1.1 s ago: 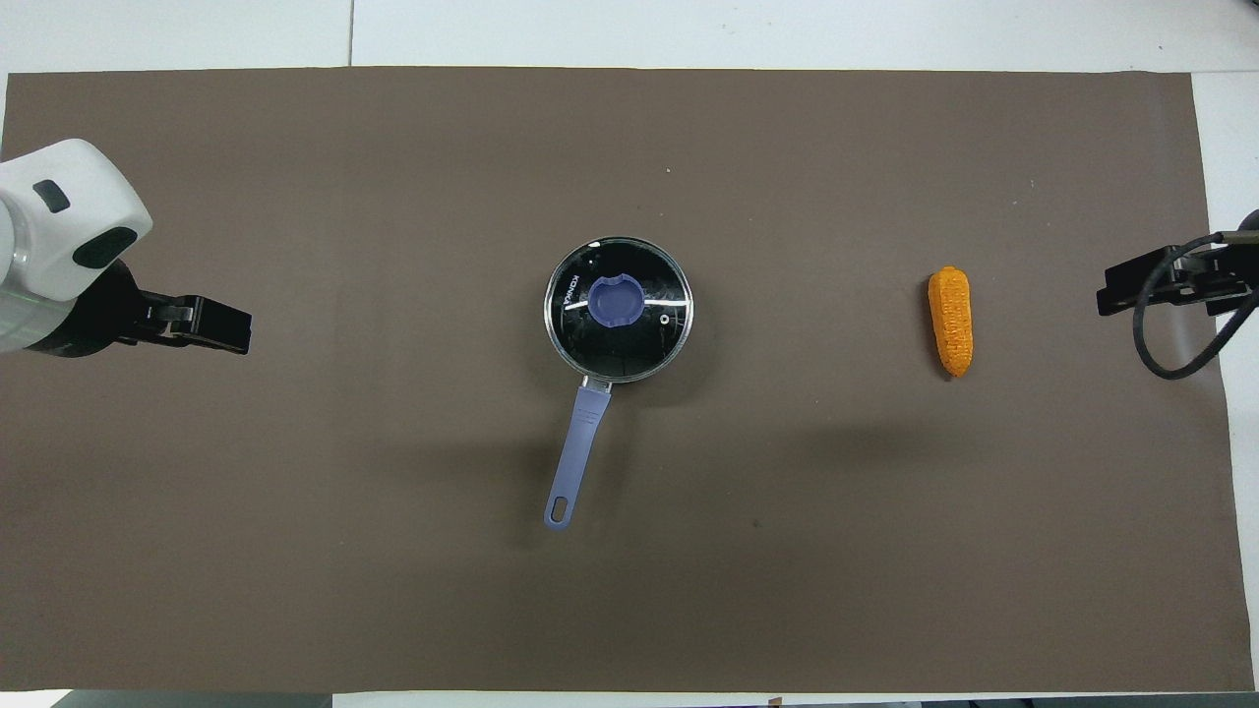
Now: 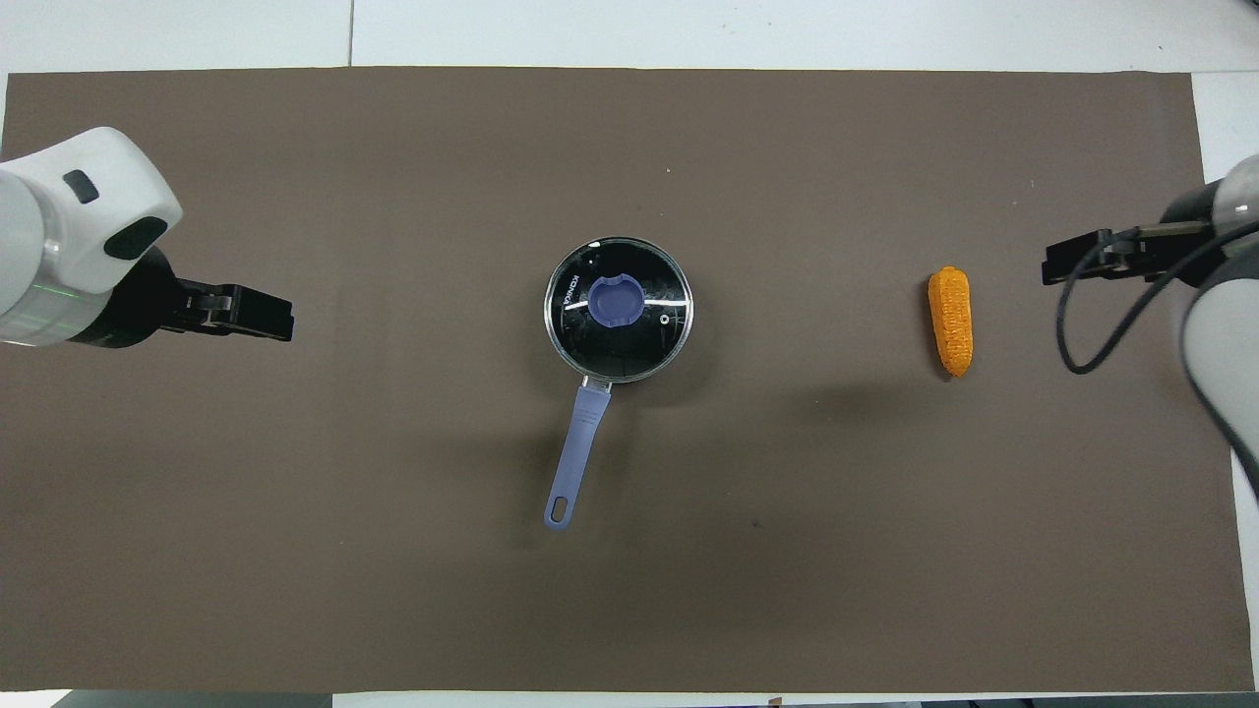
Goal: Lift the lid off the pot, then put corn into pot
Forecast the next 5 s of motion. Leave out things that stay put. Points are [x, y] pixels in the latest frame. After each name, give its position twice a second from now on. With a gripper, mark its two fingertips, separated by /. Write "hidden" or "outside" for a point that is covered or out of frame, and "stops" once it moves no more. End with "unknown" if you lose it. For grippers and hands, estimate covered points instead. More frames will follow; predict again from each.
orange corn cob: [950, 321] [950, 321] [947, 321] [930, 303] [899, 283] [891, 286] [891, 287] [891, 287] [891, 287] [890, 288] [868, 285]
robot's left gripper: [277, 324]/[177, 318] [540, 271]/[452, 274] [631, 281]/[549, 279] [647, 289]/[568, 284] [643, 287]/[565, 282] [645, 286]/[568, 281] [648, 288]/[571, 283] [646, 289]/[573, 283] [639, 290]/[585, 286] [639, 290]/[585, 286] [628, 291]/[572, 287]
robot's right gripper: [1149, 271]/[1052, 274] [984, 294]/[913, 299] [969, 309]/[912, 313] [944, 282]/[912, 286] [907, 268]/[873, 272] [901, 274]/[868, 277] stops

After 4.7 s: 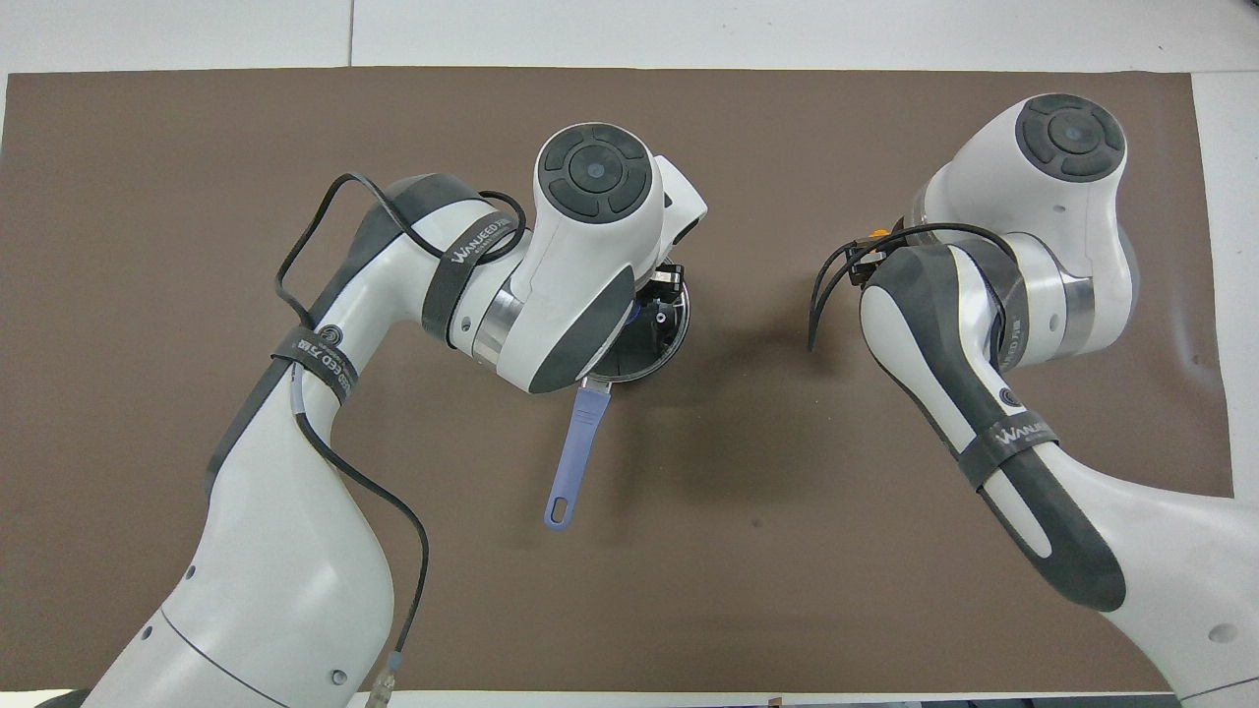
glass lid with blue knob: [616, 309] [597, 307] [426, 248] [273, 245] [218, 300] [229, 332] stops
orange corn cob: [889, 289] [855, 282] [688, 305] [598, 314] [612, 313] stops
robot's left gripper: [638, 292]/[584, 287] [618, 283]/[559, 281] [452, 218]/[390, 224] [279, 222]/[221, 221] [209, 284]/[157, 282] [237, 322]/[189, 321] [242, 317]/[171, 315] [206, 274]/[126, 270] [195, 281]/[102, 279] [183, 312]/[85, 309] [175, 352]/[70, 349]
robot's right gripper: [898, 277]/[865, 280] [869, 274]/[835, 276] [719, 276]/[683, 272] [611, 299]/[578, 294] [644, 293]/[588, 284] [728, 265]/[649, 253] [950, 267]/[852, 259] [1117, 320]/[1010, 317] [1174, 309]/[1066, 304] [1198, 309]/[1091, 307] [1196, 309]/[1089, 308]

